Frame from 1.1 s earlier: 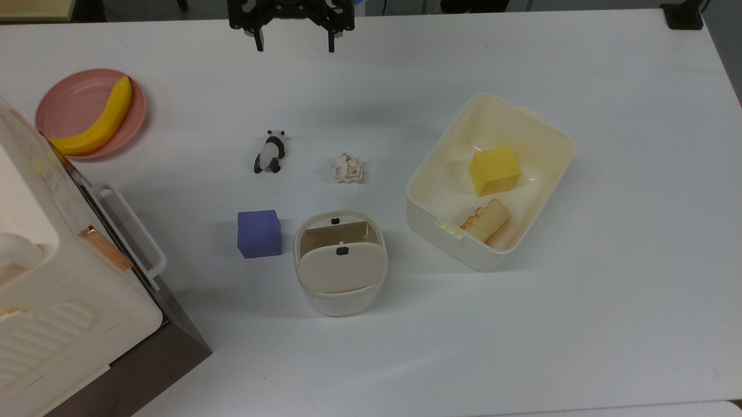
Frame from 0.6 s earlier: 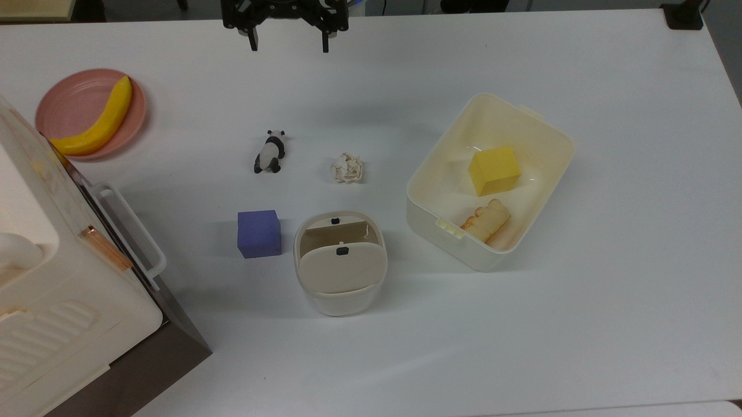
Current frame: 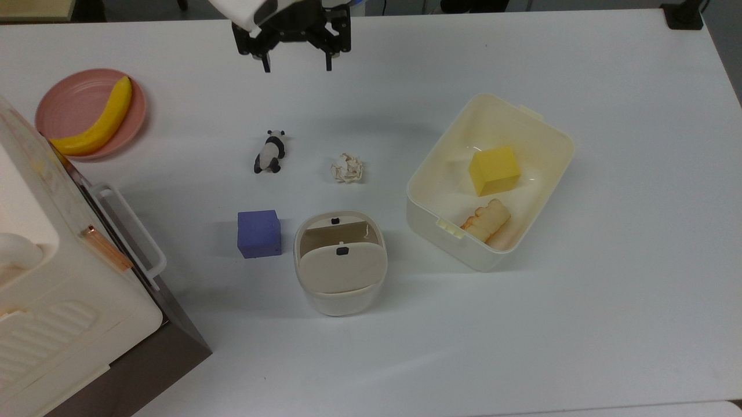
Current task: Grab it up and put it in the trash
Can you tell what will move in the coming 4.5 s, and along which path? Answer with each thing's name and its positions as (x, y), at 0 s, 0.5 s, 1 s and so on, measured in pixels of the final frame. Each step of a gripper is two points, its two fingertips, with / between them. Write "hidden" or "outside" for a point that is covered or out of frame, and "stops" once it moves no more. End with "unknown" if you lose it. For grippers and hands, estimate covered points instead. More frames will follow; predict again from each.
crumpled paper ball: (348, 169) (348, 169) (348, 169) (348, 169) (348, 169) (350, 182) (352, 207) hidden hidden hidden
gripper: (270, 66)/(326, 64) (289, 102)/(338, 95) (303, 141)/(345, 134) (318, 159)/(353, 152) (337, 169)/(357, 166) (345, 175)/(350, 174) (342, 196)/(348, 196) (330, 234)/(356, 238) (290, 173)/(351, 187) (285, 66)/(348, 71)

